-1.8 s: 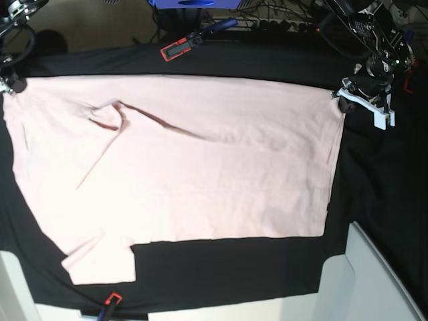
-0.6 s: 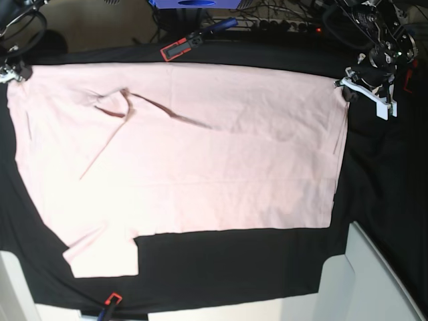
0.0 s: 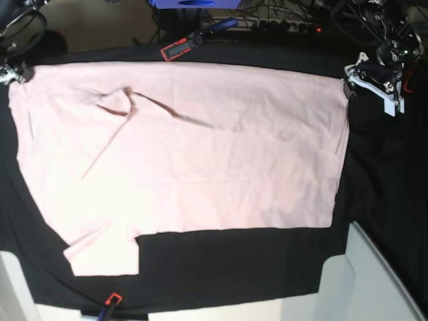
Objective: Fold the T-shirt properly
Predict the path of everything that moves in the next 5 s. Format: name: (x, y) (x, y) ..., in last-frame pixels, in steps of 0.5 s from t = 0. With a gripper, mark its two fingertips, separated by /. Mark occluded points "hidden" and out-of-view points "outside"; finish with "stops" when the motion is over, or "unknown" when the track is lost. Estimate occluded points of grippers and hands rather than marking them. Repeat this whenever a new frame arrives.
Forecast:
robot's left gripper: (363, 89)/(346, 92) (383, 76)/(366, 83) (392, 86)/(374, 93) (394, 111)/(374, 114) (385, 149)/(364, 150) (389, 151)/(369, 153) (398, 143)/(378, 144) (385, 137)/(364, 138) (370, 106)/(348, 105) (354, 94)/(332, 94) (373, 80)/(353, 84)
robot's right gripper: (31, 77)/(27, 73) (24, 67)/(20, 63) (18, 63)/(11, 56) (7, 127)/outside (18, 159)/(2, 153) (26, 185)/(12, 175) (47, 172)/(30, 166) (16, 174)/outside (9, 130)/outside (7, 101)/outside (8, 93)/outside

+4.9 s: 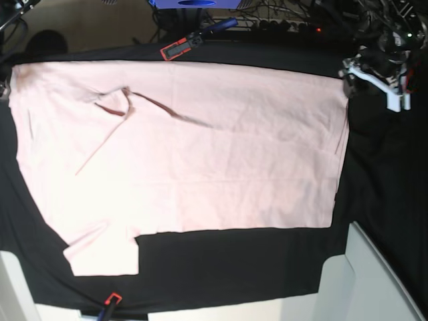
robot's left gripper: (362, 89)/(342, 92) (365, 79)/(346, 82) (357, 80)/(339, 84) (345, 90)/(328, 94) (334, 88)/(331, 89) (343, 73)/(340, 73) (343, 68)/(340, 69) (343, 66)/(340, 67) (378, 67)/(354, 72) (408, 123)/(381, 127) (398, 131)/(371, 134)
robot's right gripper: (8, 94)/outside (8, 86)/outside (8, 86)/outside (8, 86)/outside (7, 86)/outside (7, 86)/outside (7, 86)/outside (7, 86)/outside (5, 95)/outside (17, 166)/outside (46, 189)/(28, 178)

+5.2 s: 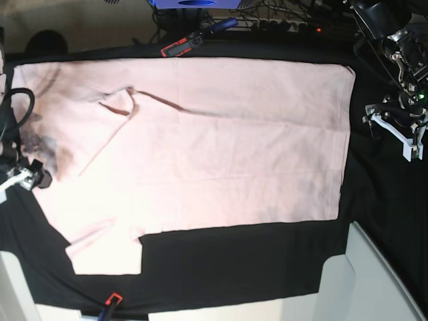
robot's left gripper: (399, 128)/(372, 131) (392, 123)/(365, 126) (393, 141)/(367, 146) (371, 158)/(345, 163) (352, 170)/(329, 178) (349, 174)/(328, 187) (329, 181)/(311, 192) (323, 178)/(322, 179) (324, 175)/(324, 175) (331, 172)/(330, 172) (331, 171)/(331, 171)
robot's right gripper: (49, 183)/(31, 171) (54, 178)/(35, 169) (53, 178)/(34, 168) (53, 180)/(33, 169) (53, 180)/(33, 169) (54, 177)/(33, 169) (54, 178)/(33, 169) (54, 179)/(33, 170) (52, 183)/(30, 175) (49, 185)/(26, 177) (64, 184)/(45, 180)

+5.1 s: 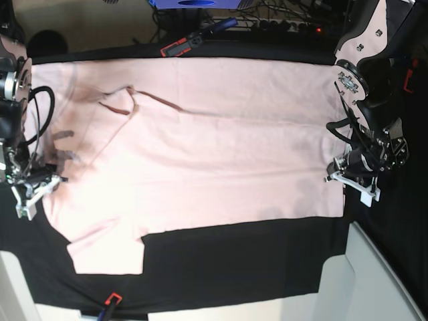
pale pink T-shirt: (179, 146) (179, 144) (179, 141) (177, 138) (176, 130) (175, 123) (173, 117) stops
robot's left gripper: (331, 171)/(331, 171) (333, 173)/(332, 173) (338, 166)/(338, 166) (341, 165)/(340, 165) (350, 151)/(350, 151) (347, 123)/(347, 123) (354, 110)/(347, 109) (396, 133)/(379, 132) (393, 129)/(377, 129) (391, 138)/(375, 138) (379, 138)/(364, 139)
robot's right gripper: (60, 183)/(49, 181) (55, 182)/(53, 181) (50, 177)/(50, 177) (45, 182)/(45, 182) (45, 172)/(45, 172) (48, 148)/(47, 148) (41, 142)/(27, 142) (40, 179)/(16, 178) (60, 177)/(37, 172) (63, 175)/(46, 172) (65, 173)/(51, 170)

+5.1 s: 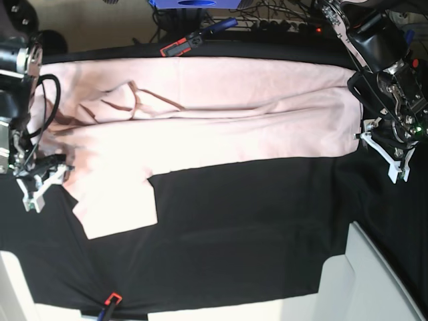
robot's left gripper: (379, 139)/(364, 140) (380, 138)/(365, 140) (380, 137)/(365, 138) (382, 134)/(367, 135) (382, 134)/(367, 135) (382, 134)/(367, 135) (382, 134)/(367, 135) (383, 142)/(364, 143) (366, 151)/(345, 156) (361, 145)/(342, 150) (349, 146)/(348, 146)
robot's right gripper: (69, 172)/(54, 171) (68, 187)/(49, 187) (88, 178)/(68, 180) (82, 176)/(63, 177) (76, 178)/(53, 181) (67, 173)/(45, 174) (66, 173)/(65, 173) (67, 172)/(66, 172) stops

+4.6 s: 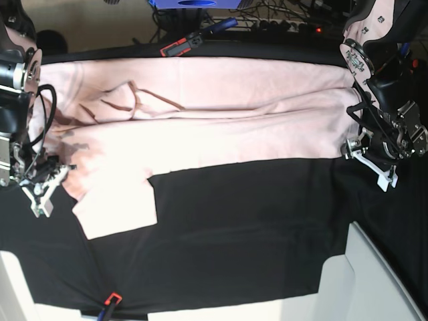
pale pink T-shirt: (173, 117) (176, 120) (180, 125) (183, 134) (184, 141) (185, 144) (183, 141) (181, 138) (183, 141) (183, 144) (183, 147)
robot's left gripper: (361, 145)/(341, 150) (350, 146)/(349, 147) (362, 173)/(361, 173) (364, 192)/(363, 193) (358, 214)/(357, 214) (353, 230)/(352, 231) (357, 219)/(356, 219) (356, 200)/(354, 200) (358, 214)/(357, 214) (362, 219)/(361, 219) (365, 229)/(364, 229)
robot's right gripper: (66, 170)/(65, 170) (66, 170)/(65, 170) (58, 188)/(57, 188) (44, 201)/(43, 201) (33, 203)/(32, 203) (29, 211)/(29, 211) (28, 204)/(27, 204) (29, 189)/(28, 189) (19, 210)/(18, 210) (19, 210)/(18, 210) (18, 221)/(17, 221)

